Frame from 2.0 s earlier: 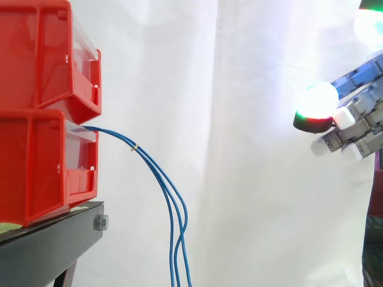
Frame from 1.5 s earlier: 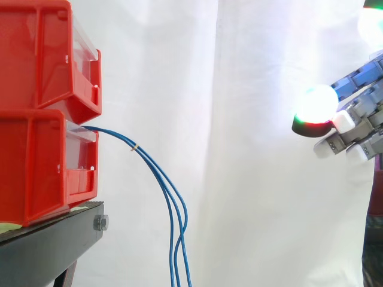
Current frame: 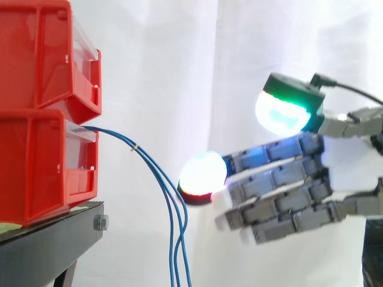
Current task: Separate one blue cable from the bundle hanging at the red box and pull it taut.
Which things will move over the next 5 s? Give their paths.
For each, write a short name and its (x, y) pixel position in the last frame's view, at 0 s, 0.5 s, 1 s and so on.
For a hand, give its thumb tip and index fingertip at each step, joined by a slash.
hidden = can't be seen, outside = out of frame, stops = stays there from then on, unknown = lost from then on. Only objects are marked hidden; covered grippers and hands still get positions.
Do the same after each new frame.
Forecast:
blue cable with yellow tag: (166, 181) (166, 181) (166, 181) (172, 177) (184, 170) (198, 162) (206, 158) (207, 153) (204, 151) (212, 147) (215, 143)
plain blue cable: (165, 181) (165, 181) (166, 180) (172, 175) (183, 167) (193, 158) (200, 152) (203, 149) (202, 149) (208, 144) (212, 140)
plain blue cable: (160, 182) (160, 182) (162, 182) (168, 178) (180, 168) (191, 159) (198, 153) (201, 149) (201, 149) (207, 144) (211, 140)
five-fingered robot hand: (267, 118)/(196, 169) (232, 185)/(157, 244) (221, 152)/(141, 216) (212, 127)/(134, 182) (209, 119)/(140, 163) (205, 128)/(153, 155) (202, 130)/(162, 150) (203, 127)/(166, 146) (201, 135)/(168, 145) (205, 117)/(177, 141) (206, 112)/(183, 137)

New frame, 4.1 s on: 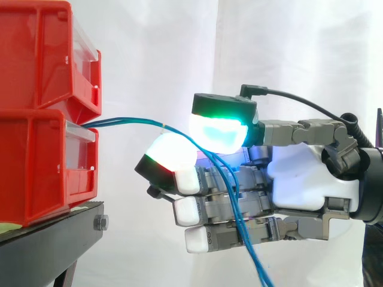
blue cable with yellow tag: (203, 151) (214, 146) (215, 142) (216, 137) (235, 143) (235, 142) (230, 148) (232, 150) (237, 147) (234, 147) (223, 147)
plain blue cable: (202, 149) (210, 143) (212, 139) (214, 135) (221, 133) (222, 133) (218, 132) (217, 132) (216, 131) (212, 132) (210, 138)
plain blue cable: (200, 149) (208, 143) (211, 139) (213, 135) (218, 132) (219, 132) (217, 131) (215, 130) (214, 130) (211, 131) (206, 135)
five-fingered robot hand: (200, 137)/(168, 145) (206, 113)/(179, 140) (205, 114)/(184, 137) (204, 116)/(189, 133) (204, 110)/(190, 128) (205, 110)/(192, 129) (214, 124)/(196, 131) (215, 117)/(199, 133) (205, 102)/(199, 134) (201, 117)/(197, 137) (207, 123)/(193, 142)

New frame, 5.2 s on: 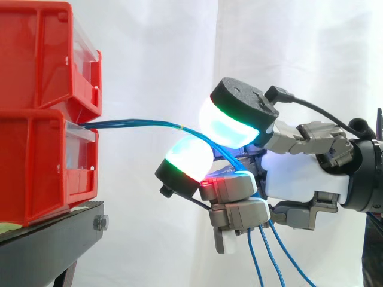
blue cable with yellow tag: (217, 147) (213, 152) (213, 162) (192, 174) (153, 188) (158, 186) (159, 186) (155, 188) stops
plain blue cable: (209, 141) (206, 146) (202, 145) (201, 146) (199, 148) (200, 149) (200, 150) (199, 150) (199, 150) (201, 152) (202, 150)
plain blue cable: (204, 138) (202, 143) (200, 144) (199, 145) (198, 148) (198, 148) (198, 149) (197, 149) (197, 149) (199, 151) (201, 149)
five-fingered robot hand: (210, 127)/(191, 145) (195, 132)/(190, 150) (200, 144)/(187, 155) (209, 149)/(185, 153) (205, 126)/(181, 153) (203, 148)/(181, 153) (200, 133)/(182, 154) (194, 139)/(184, 156) (201, 128)/(184, 156) (194, 141)/(187, 157) (197, 127)/(189, 156)

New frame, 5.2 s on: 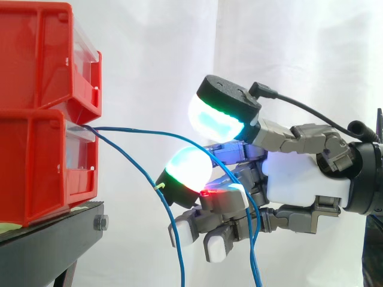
blue cable with yellow tag: (156, 188) (156, 188) (156, 188) (156, 188) (155, 188) (152, 189) (153, 193) (150, 194) stops
plain blue cable: (203, 149) (204, 149) (203, 150) (202, 150) (200, 155) (197, 162) (199, 166) (199, 163) stops
plain blue cable: (201, 148) (202, 148) (201, 149) (200, 149) (199, 150) (198, 151) (200, 155) (197, 157) stops
five-fingered robot hand: (199, 122)/(190, 156) (194, 134)/(194, 157) (196, 128)/(194, 158) (197, 121)/(194, 159) (198, 131)/(194, 161) (199, 150)/(193, 164) (207, 155)/(190, 167) (201, 142)/(190, 168) (202, 154)/(191, 168) (205, 151)/(196, 170) (206, 158)/(196, 171)

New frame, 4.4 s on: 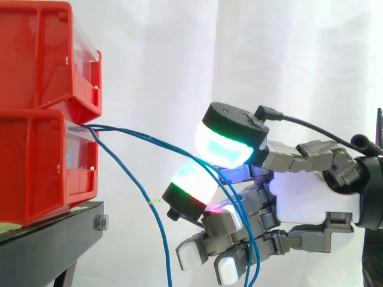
plain blue cable: (197, 160) (196, 162) (195, 165) (195, 166) (196, 169) (187, 173) (176, 177) (170, 180) (171, 180) (167, 183) (165, 184)
plain blue cable: (196, 159) (197, 159) (198, 160) (198, 160) (199, 162) (199, 162) (198, 162) (198, 163) (198, 165) (201, 170) (210, 177)
five-fingered robot hand: (205, 149)/(196, 170) (206, 156)/(196, 171) (207, 163)/(196, 171) (205, 164)/(195, 172) (205, 166)/(195, 174) (204, 162)/(196, 174) (203, 156)/(196, 174) (202, 154)/(197, 175) (203, 158)/(198, 176) (204, 163)/(201, 181) (205, 164)/(202, 184)

